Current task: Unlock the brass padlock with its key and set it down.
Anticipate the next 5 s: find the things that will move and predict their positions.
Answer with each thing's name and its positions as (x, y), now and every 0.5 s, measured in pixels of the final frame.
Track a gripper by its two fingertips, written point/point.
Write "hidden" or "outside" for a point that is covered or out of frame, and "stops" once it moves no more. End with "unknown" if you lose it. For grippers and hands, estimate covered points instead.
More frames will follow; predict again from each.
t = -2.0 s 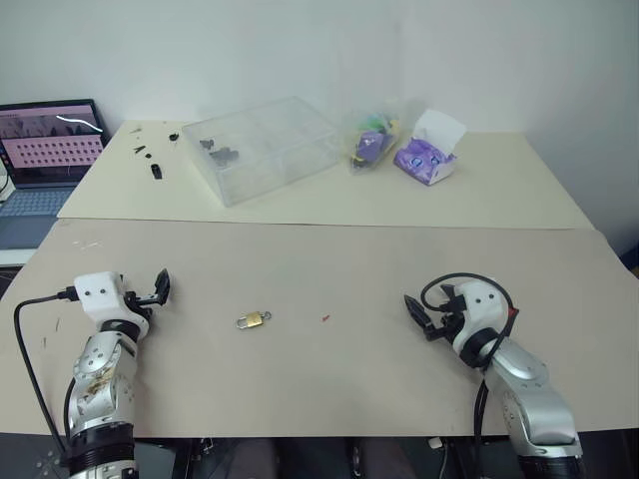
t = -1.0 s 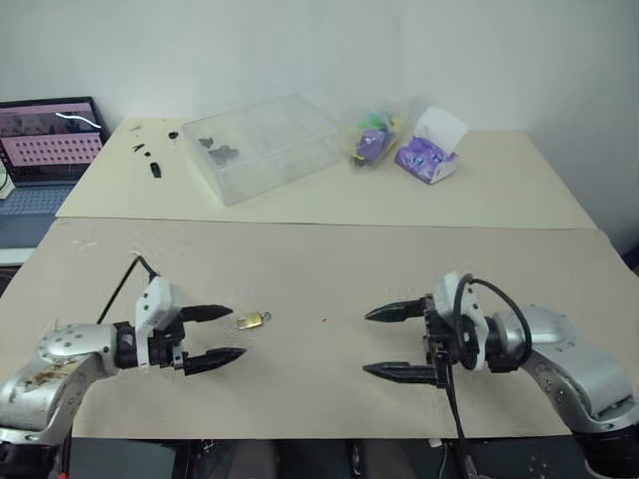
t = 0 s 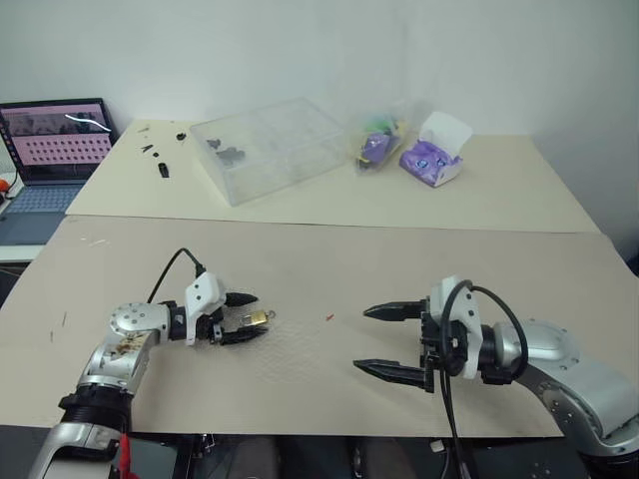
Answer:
brass padlock: (251, 320) (252, 315) (259, 296) (276, 283) (294, 282) stops
small silver key: (266, 316) (268, 311) (277, 295) (296, 283) (315, 282) (313, 284) (313, 286) (313, 288) (313, 289) (312, 286) (310, 284)
left gripper: (259, 298)/(269, 329) (261, 305)/(267, 320) (269, 290)/(273, 303) (287, 276)/(290, 292) (305, 273)/(309, 291) (304, 276)/(307, 295) (304, 278)/(307, 297) (304, 279)/(307, 298) (304, 279)/(307, 298) (303, 277)/(306, 295) (302, 275)/(305, 293)
right gripper: (362, 313)/(352, 362) (361, 315)/(350, 363) (380, 303)/(377, 351) (337, 274)/(342, 306) (316, 265)/(318, 295) (316, 273)/(318, 290) (315, 281)/(317, 288) (314, 284)/(315, 289) (313, 287)/(313, 291) (309, 277)/(308, 302) (298, 269)/(305, 292)

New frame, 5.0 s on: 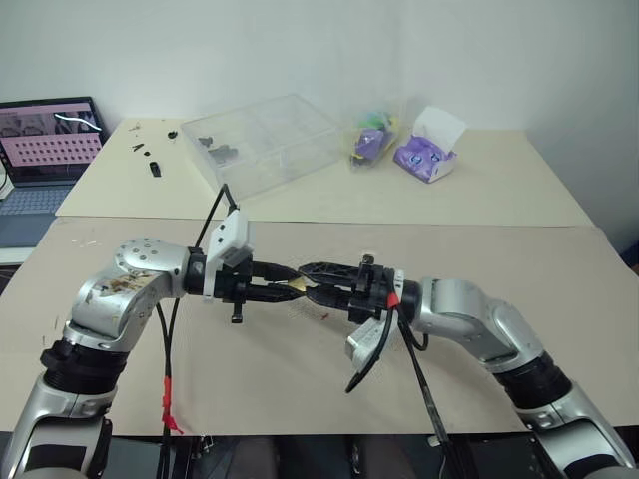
brass padlock: (292, 284) (290, 283) (288, 281) (287, 279) (287, 278) (288, 277) (288, 278) (289, 278) (289, 279) (295, 266) (293, 258)
small silver key: (310, 284) (309, 282) (308, 280) (308, 278) (308, 277) (309, 276) (309, 277) (309, 277) (310, 277) (315, 265) (313, 257)
left gripper: (302, 275)/(305, 293) (302, 270)/(305, 298) (302, 264)/(306, 303) (293, 249)/(298, 293) (273, 251)/(274, 258) (280, 257)/(281, 261) (280, 264)/(281, 268) (279, 272)/(280, 276) (281, 269)/(282, 273) stops
right gripper: (298, 269)/(305, 292) (296, 271)/(302, 290) (295, 272)/(300, 288) (295, 273)/(299, 286) (295, 272)/(299, 285) (296, 271)/(300, 284) (296, 272)/(300, 285) (296, 272)/(300, 285) (296, 272)/(301, 285) (302, 261)/(306, 273) (301, 252)/(305, 265)

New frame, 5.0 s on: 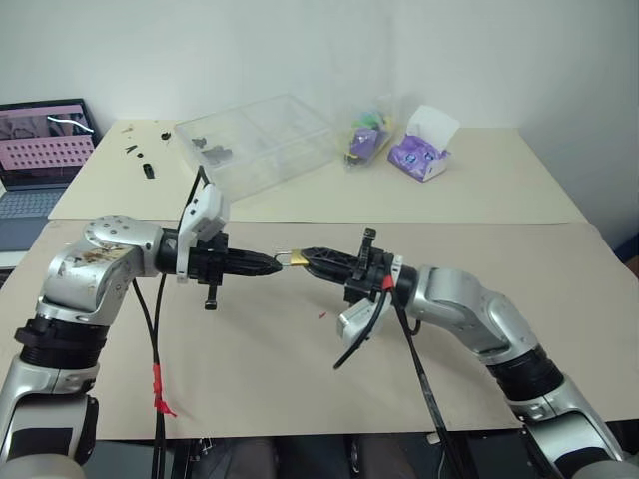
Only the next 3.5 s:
brass padlock: (293, 258) (294, 258) (296, 263) (316, 294) (319, 316) (323, 325) stops
small silver key: (313, 257) (313, 259) (316, 266) (334, 297) (335, 318) (338, 327) stops
left gripper: (282, 264)/(283, 268) (284, 261)/(284, 265) (280, 260)/(281, 264) (273, 283)/(274, 287) (271, 306)/(271, 310) (273, 311)/(273, 315) (279, 316)/(279, 320) (189, 237)/(192, 239)
right gripper: (301, 252)/(305, 265) (300, 254)/(304, 267) (303, 260)/(306, 273) (324, 291)/(326, 303) (325, 312)/(326, 324) (330, 321)/(330, 349) (357, 289)/(344, 310) (491, 263)/(461, 271)

